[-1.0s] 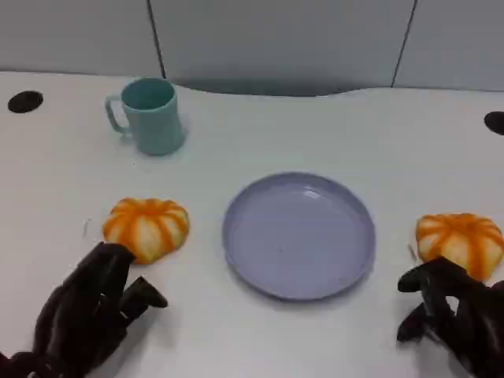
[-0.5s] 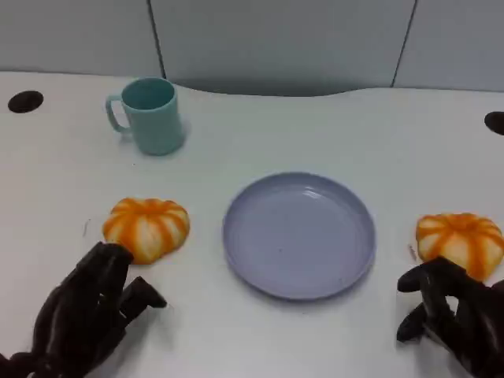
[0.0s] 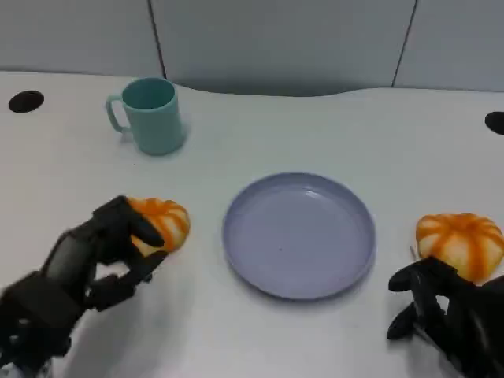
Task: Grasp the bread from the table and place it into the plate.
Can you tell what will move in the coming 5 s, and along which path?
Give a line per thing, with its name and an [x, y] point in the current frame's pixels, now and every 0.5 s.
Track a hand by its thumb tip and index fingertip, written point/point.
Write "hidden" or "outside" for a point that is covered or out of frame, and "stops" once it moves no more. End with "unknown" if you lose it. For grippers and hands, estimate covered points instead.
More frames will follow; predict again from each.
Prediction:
orange striped bread: [146, 230] [146, 230] [146, 230] [146, 230] [165, 225] [212, 209] [259, 194] [288, 195] [291, 223] [294, 251] [295, 257]
left black robot hand: [165, 254]/[161, 243] [163, 250]/[168, 212] [163, 248]/[174, 190] [168, 247]/[178, 201] [192, 239]/[199, 203] [242, 221]/[244, 191] [292, 202]/[290, 180] [320, 187]/[319, 160] [313, 178]/[322, 126] [307, 168]/[325, 92] [264, 208]/[269, 137]

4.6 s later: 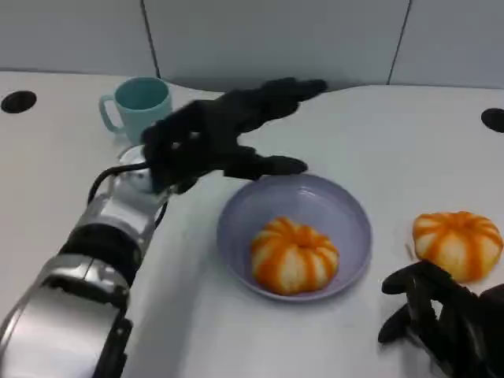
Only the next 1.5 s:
left black robot hand: [306, 166]/[325, 85] [254, 219]/[255, 150] [203, 271]/[185, 216] [161, 313]/[129, 268]
right black robot hand: [380, 339]/[383, 289] [383, 342]/[386, 292] [386, 345]/[389, 294] [389, 347]/[391, 296]

